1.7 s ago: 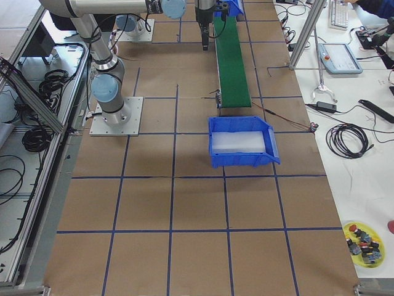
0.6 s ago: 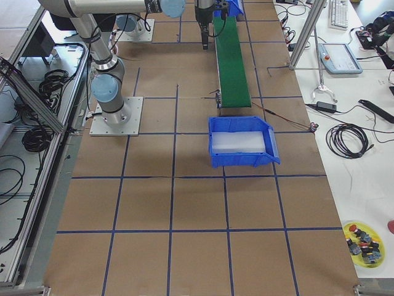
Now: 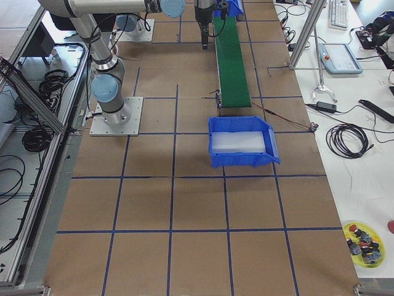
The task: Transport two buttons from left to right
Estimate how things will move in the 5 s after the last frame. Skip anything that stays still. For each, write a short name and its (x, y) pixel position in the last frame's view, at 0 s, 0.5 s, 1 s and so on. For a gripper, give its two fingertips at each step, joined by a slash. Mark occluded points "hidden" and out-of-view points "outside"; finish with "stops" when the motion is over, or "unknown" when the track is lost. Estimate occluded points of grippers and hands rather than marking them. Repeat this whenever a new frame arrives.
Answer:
robot's left gripper: outside outside outside outside outside outside outside/(210, 6) (209, 4)/(209, 10) (209, 5)/(209, 10) (209, 6)/(209, 8) outside

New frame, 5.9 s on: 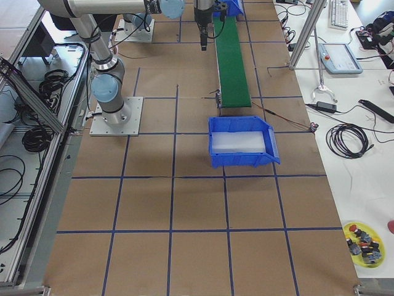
yellow-capped push button: hidden hidden hidden (229, 23) (229, 25) (229, 27) (228, 29) (228, 31) (228, 34) (229, 36) (229, 38)
robot's left gripper: outside outside (228, 8)/(228, 11) (229, 20)/(230, 23) (228, 24)/(229, 27) (230, 20)/(232, 25) (229, 3)/(232, 11) outside outside outside outside

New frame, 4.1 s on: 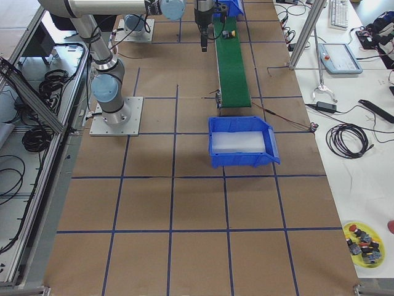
yellow-capped push button: (228, 35) (229, 37) (229, 39) (230, 41) (230, 43) (230, 45) (231, 48) (231, 50) (231, 52) (232, 55) (232, 58)
robot's left gripper: outside outside outside outside outside/(226, 4) (227, 2)/(227, 8) (226, 5)/(226, 11) (225, 6)/(225, 10) (226, 5)/(226, 7) outside outside

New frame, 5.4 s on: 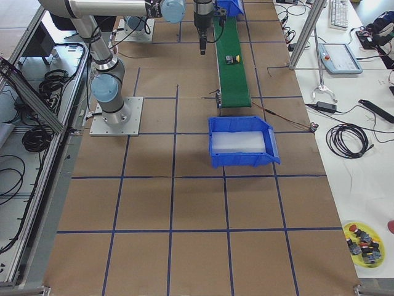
yellow-capped push button: (233, 60) (233, 63) (233, 65) (234, 68) (234, 70) (234, 73) (235, 76) (236, 79) (236, 82) (237, 84) (238, 86)
robot's left gripper: outside outside (229, 9)/(230, 12) (229, 19)/(229, 21) (229, 22)/(230, 25) (230, 11)/(232, 19) outside/(224, 6) outside outside outside outside
robot's right gripper: (203, 42)/(203, 54) (203, 42)/(203, 54) (203, 42)/(202, 54) (202, 46)/(202, 58) (211, 52)/(211, 64) (219, 57)/(219, 69) (222, 59)/(223, 71) (225, 64)/(225, 76) (233, 79)/(233, 91) (235, 78)/(235, 91) (233, 82)/(233, 94)

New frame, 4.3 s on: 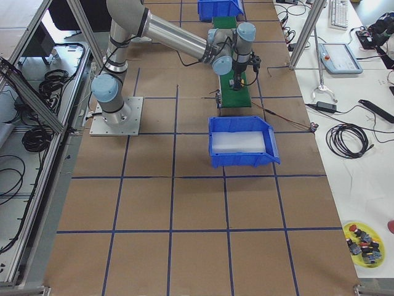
yellow-capped push button: (236, 83) (238, 85) (239, 88) (243, 88) (246, 97) (246, 110) (235, 142) (229, 143) stops
robot's right gripper: (235, 79)/(235, 91) (234, 81)/(234, 92) (231, 86)/(231, 95) (236, 88)/(237, 93) (240, 94)/(241, 100) (235, 129)/(237, 137) (227, 142)/(229, 149) (220, 142)/(222, 149) (220, 140)/(222, 150) (231, 129)/(235, 143) (228, 105)/(230, 121)

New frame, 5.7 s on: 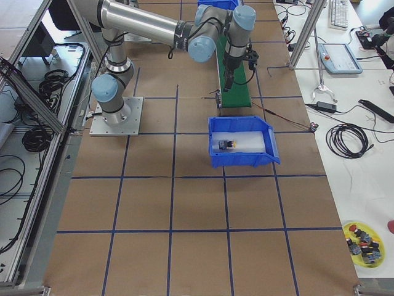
red-capped push button: hidden hidden (233, 65) (234, 67) (234, 69) (234, 71) (235, 73) (235, 76) (236, 79) (236, 82) (236, 84)
robot's right gripper: (226, 75)/(225, 89) (224, 63)/(221, 75) (224, 62)/(222, 74) (225, 61)/(223, 73) (229, 60)/(228, 71) (234, 63)/(233, 74) (235, 64)/(234, 77) (236, 67)/(236, 79) (237, 69)/(237, 81) (236, 74)/(236, 86) (236, 80)/(236, 91)

